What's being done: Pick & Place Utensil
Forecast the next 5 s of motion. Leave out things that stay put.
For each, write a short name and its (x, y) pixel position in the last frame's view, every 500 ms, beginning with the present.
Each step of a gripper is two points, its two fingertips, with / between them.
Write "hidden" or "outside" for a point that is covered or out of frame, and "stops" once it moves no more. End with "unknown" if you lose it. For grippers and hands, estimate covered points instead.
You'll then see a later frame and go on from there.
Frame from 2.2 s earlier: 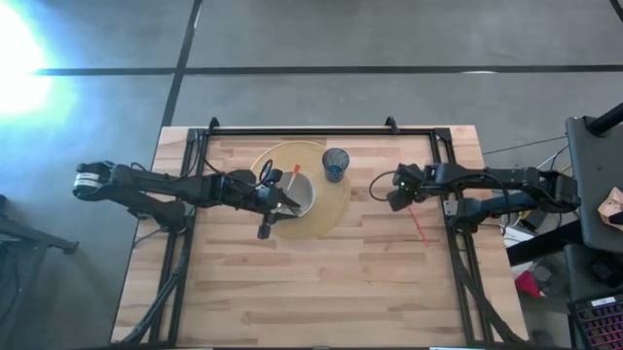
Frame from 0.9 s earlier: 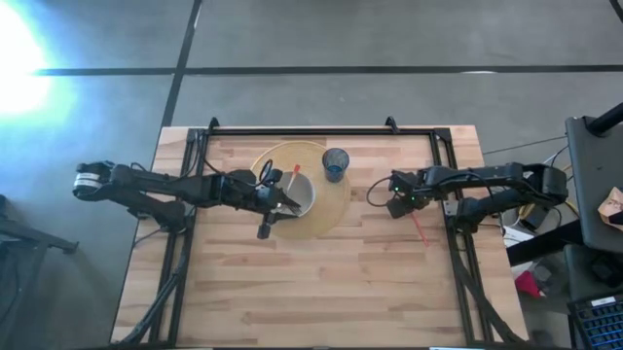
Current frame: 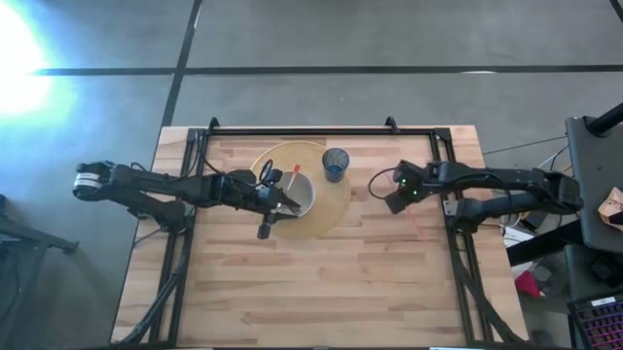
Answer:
red drinking straw: (406, 207) (384, 189) (361, 168) (360, 147) (365, 129) (342, 136) (333, 140) (331, 145) (330, 148) (327, 148) (320, 148)
robot's right gripper: (399, 199)/(399, 199) (381, 184)/(381, 184) (361, 168)/(361, 168) (359, 147)/(359, 147) (365, 127)/(365, 127) (340, 132)/(340, 132) (332, 141)/(332, 141) (331, 146)/(331, 146) (330, 152)/(330, 152) stops

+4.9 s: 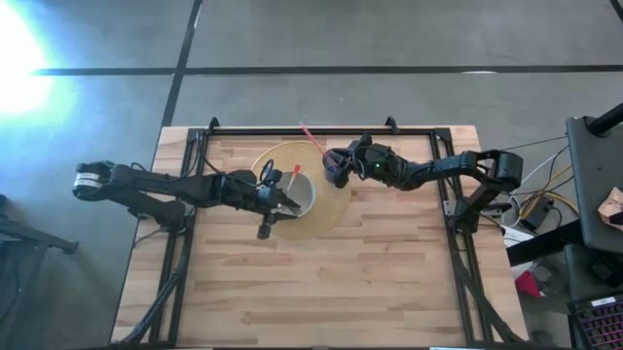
robot's left gripper: (299, 207)/(298, 216) (298, 207)/(297, 216) (279, 196)/(278, 205) (258, 201)/(258, 202) (249, 208)/(249, 208) stops
robot's right gripper: (329, 153)/(332, 150) (329, 152)/(334, 147) (340, 157)/(342, 151) (364, 169)/(365, 166) (387, 174)/(387, 174) (396, 181)/(396, 181) (404, 185)/(404, 185) (396, 192)/(396, 192) (394, 197)/(394, 197) stops

